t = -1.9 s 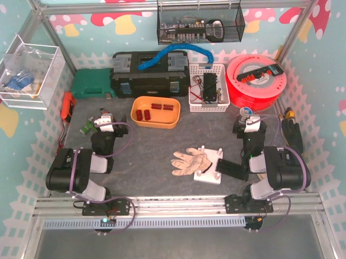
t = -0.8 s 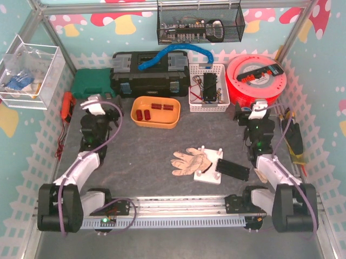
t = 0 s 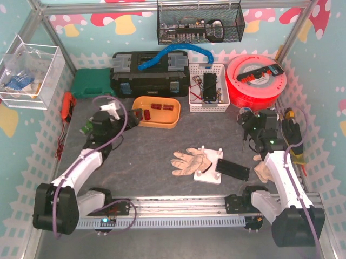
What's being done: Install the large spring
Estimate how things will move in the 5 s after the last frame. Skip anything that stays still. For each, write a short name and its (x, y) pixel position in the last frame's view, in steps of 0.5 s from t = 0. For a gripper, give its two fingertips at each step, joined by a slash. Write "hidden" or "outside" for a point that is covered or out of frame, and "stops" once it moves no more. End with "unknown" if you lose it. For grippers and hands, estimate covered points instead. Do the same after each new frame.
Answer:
black rectangular metal bar: (232, 169) (232, 169) (232, 169) (232, 169) (232, 169) (232, 169) (234, 169) (236, 167) (249, 153) (250, 129) (246, 131)
robot's left gripper: (128, 113)/(142, 109) (156, 130)/(172, 135) (151, 130)/(170, 136) (148, 127)/(168, 134) stops
robot's right gripper: (247, 112)/(257, 128) (239, 135)/(247, 152) (235, 152)/(240, 169) (231, 152)/(235, 170) (232, 153)/(235, 171) (230, 157)/(232, 175) (229, 157)/(229, 173) (231, 159)/(230, 172) (243, 145)/(242, 158) (246, 121)/(254, 130) (241, 128)/(246, 139)

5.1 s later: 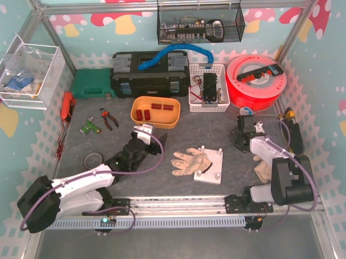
beige work glove: (191, 162) (191, 162) (191, 162) (191, 162) (191, 162) (191, 162) (192, 162) (187, 155) (139, 122) (112, 134) (112, 139)
robot's left gripper: (148, 127)/(167, 134) (147, 127)/(166, 134) (153, 129)/(170, 137) (177, 143)/(182, 149) (190, 162)/(194, 169) (193, 164)/(197, 173) (194, 167)/(195, 167) (190, 149)/(191, 150) (141, 117)/(142, 117) (111, 127)/(111, 127) (104, 136)/(114, 127)
robot's right gripper: (240, 129)/(244, 140) (238, 122)/(243, 138) (238, 108)/(251, 122) (228, 110)/(242, 118) (226, 113)/(240, 120) (226, 114)/(240, 120) (226, 114)/(239, 120) (226, 114)/(239, 121) (217, 116)/(232, 120) stops

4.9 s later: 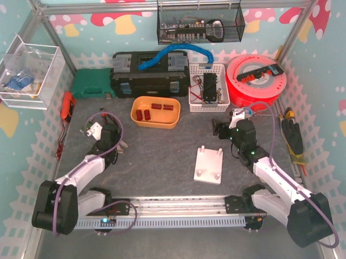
large red spring: (139, 115) (139, 115) (139, 115) (139, 115) (139, 115) (139, 115) (139, 115) hidden hidden (155, 110) (170, 141)
robot's left gripper: (105, 136)/(113, 129) (104, 125)/(120, 114) (128, 102)/(141, 98) (140, 104)/(145, 104) (136, 106)/(142, 106) (137, 110)/(142, 109) (138, 111)/(144, 110) (139, 112)/(144, 112) (138, 105)/(144, 104) (155, 104)/(161, 106) (173, 137)/(177, 142)
robot's right gripper: (216, 115)/(231, 119) (214, 115)/(231, 119) (212, 116)/(229, 119) (211, 115)/(227, 119) (210, 116)/(227, 118) (210, 115)/(227, 118) (211, 115)/(227, 118) (211, 115)/(228, 118) (211, 116)/(227, 119) (205, 115)/(221, 118) (194, 128)/(205, 128)

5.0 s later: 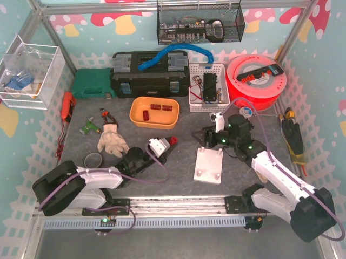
large red spring: (171, 142) (171, 142) (172, 143) (174, 142) (201, 136) hidden hidden hidden hidden (219, 152) (219, 152)
robot's left gripper: (173, 138)/(177, 143) (173, 138)/(177, 143) (174, 139)/(178, 145) (170, 134)/(180, 147) (165, 128)/(179, 142) (160, 125)/(176, 138) (159, 125)/(176, 139) (159, 125)/(176, 138) (158, 124)/(176, 138) (153, 119)/(173, 128) (138, 105)/(156, 104)
robot's right gripper: (194, 129)/(204, 129) (178, 139)/(186, 137) (169, 140)/(176, 138) (173, 137)/(177, 136) (201, 130)/(206, 131) (219, 140)/(224, 141) (222, 141)/(227, 142) (221, 142)/(226, 144) (219, 144)/(224, 146) (216, 135)/(229, 140) (208, 113)/(228, 117)

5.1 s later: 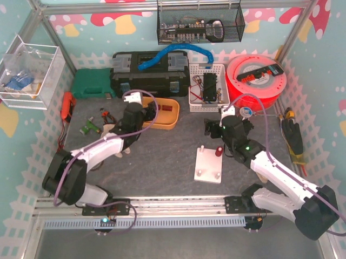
large red spring: hidden (147, 115) (147, 115) hidden hidden hidden (157, 109) (167, 134) (170, 140) (173, 143) (173, 143)
robot's left gripper: (139, 103)/(154, 101) (145, 106)/(154, 104) (142, 111)/(151, 109) (143, 115)/(151, 114) (145, 114)/(150, 113) (148, 103)/(153, 102) (159, 105)/(164, 106) (168, 131)/(172, 136) (173, 138)/(177, 143) stops
robot's right gripper: (208, 115)/(227, 118) (209, 117)/(227, 119) (208, 117)/(226, 119) (208, 117)/(226, 119) (208, 117)/(226, 119) (208, 117)/(226, 119) (202, 120)/(219, 121) (188, 128)/(199, 127) (179, 133)/(186, 132) (171, 136)/(177, 134) (170, 138)/(174, 137)

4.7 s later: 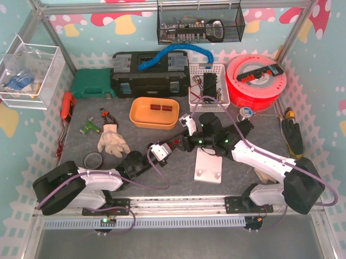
large red spring: (173, 143) (174, 143) (178, 140) (195, 136) hidden hidden hidden hidden hidden (202, 149) (202, 149)
robot's left gripper: (174, 139)/(178, 145) (173, 139)/(177, 144) (169, 133)/(180, 146) (165, 127)/(181, 142) (151, 120)/(170, 130) (150, 120)/(169, 129) (149, 120)/(168, 129) (149, 120)/(168, 129) (146, 120)/(166, 127) (136, 103)/(151, 96) (150, 106)/(153, 100)
robot's right gripper: (170, 138)/(175, 136) (170, 138)/(174, 136) (175, 135)/(178, 133) (195, 128)/(199, 128) (201, 134)/(206, 134) (201, 136)/(206, 136) (200, 139)/(205, 138) (196, 141)/(206, 140) (195, 128)/(212, 127) (204, 116)/(224, 116) (201, 121)/(220, 121)

